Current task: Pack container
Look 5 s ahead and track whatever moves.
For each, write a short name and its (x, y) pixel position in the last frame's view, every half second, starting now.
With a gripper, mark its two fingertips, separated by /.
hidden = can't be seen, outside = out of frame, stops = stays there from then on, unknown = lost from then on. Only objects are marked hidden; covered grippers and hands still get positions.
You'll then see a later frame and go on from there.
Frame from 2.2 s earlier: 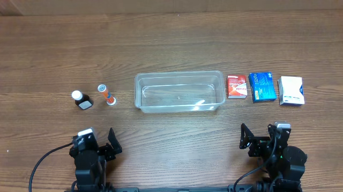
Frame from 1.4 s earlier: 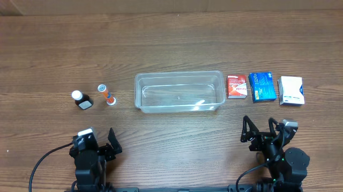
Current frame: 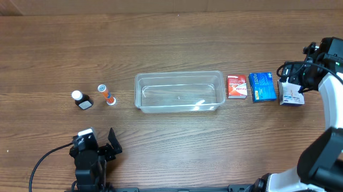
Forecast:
white box: (291, 91) (294, 89) (263, 83) (209, 80) (207, 85) (206, 90) (205, 92) (205, 92) hidden hidden hidden
blue box: (262, 87) (262, 87) (262, 87) hidden hidden (262, 87) (262, 87) (230, 75) (191, 83) (184, 89) (184, 92)
robot's right gripper: (282, 77)/(310, 81) (278, 93)/(300, 96) (267, 57)/(281, 59) (200, 88)/(214, 87) (199, 88)/(220, 86) (253, 65)/(283, 67) (250, 87)/(273, 87) (253, 77)/(271, 80) (178, 91)/(195, 89) (177, 96)/(197, 93) (175, 95)/(197, 91)

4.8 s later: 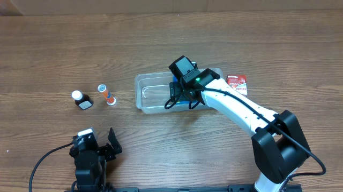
red box: (237, 86) hidden (237, 86) (243, 89) (201, 87) (168, 88) (163, 92) (160, 96) stops
robot's right gripper: (177, 96)/(197, 93) (186, 78)/(215, 75) (236, 81)/(261, 85) (230, 91)/(249, 93) (202, 74)/(221, 72) (161, 99)/(178, 95) (154, 94)/(170, 90) (156, 98)/(175, 95) (268, 45)/(295, 62) (275, 54)/(299, 73) (275, 54)/(299, 73)

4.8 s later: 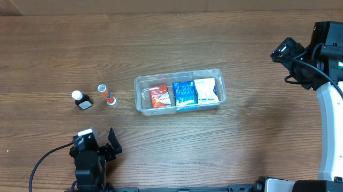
dark bottle with white cap: (83, 100) (83, 100) (83, 100) (83, 100) (85, 92) (92, 73) hidden hidden hidden hidden (146, 93)
robot's left gripper: (86, 138)/(111, 130) (85, 121)/(111, 114) (51, 90)/(85, 76) (55, 103)/(77, 85) (76, 99)/(90, 92) (77, 95)/(82, 93) (141, 84)/(147, 84) (142, 88)/(147, 91) (141, 91)/(144, 96) (140, 89)/(143, 96) (142, 85)/(146, 92)

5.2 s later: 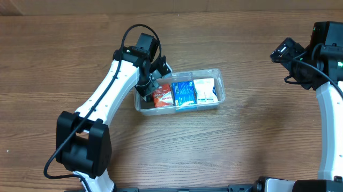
orange tube: hidden hidden (107, 94) (107, 94) (108, 88) hidden (143, 97) stops
robot's left gripper: (145, 85)/(149, 90) (136, 83)/(149, 90) (73, 86)/(97, 79) (96, 98)/(112, 94) (102, 97)/(107, 96) (143, 92)/(149, 93) (138, 97)/(154, 101) (74, 97)/(109, 88) (58, 109)/(92, 96) (53, 113)/(88, 99) (49, 72)/(85, 59)

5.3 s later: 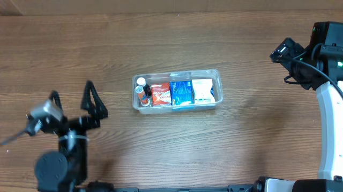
robot's left gripper: (59, 92)/(90, 83) (80, 113)/(105, 106) (88, 119)/(111, 111) stops
robot's right gripper: (275, 55)/(299, 74) (275, 55)/(299, 73) (275, 55)/(299, 74) (275, 55)/(299, 73) (292, 76)/(332, 83) (252, 115)/(282, 115) (241, 126)/(268, 124) stops

